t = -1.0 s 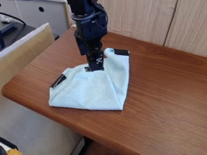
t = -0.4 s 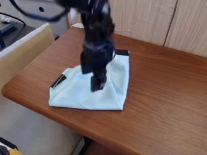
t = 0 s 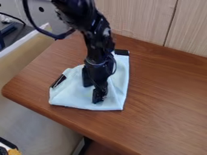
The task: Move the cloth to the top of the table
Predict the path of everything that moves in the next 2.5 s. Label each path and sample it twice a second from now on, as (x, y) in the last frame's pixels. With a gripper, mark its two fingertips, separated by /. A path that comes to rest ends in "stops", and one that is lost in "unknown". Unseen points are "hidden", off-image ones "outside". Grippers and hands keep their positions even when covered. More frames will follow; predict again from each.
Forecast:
light blue cloth: (95, 85) (105, 76) (123, 67) (125, 67) (127, 67) (129, 67)
black robot gripper: (94, 103)/(102, 101) (105, 93)/(112, 91) (122, 84)/(129, 82) (124, 74)/(132, 72) (127, 65)/(134, 63) (130, 55)/(137, 53)

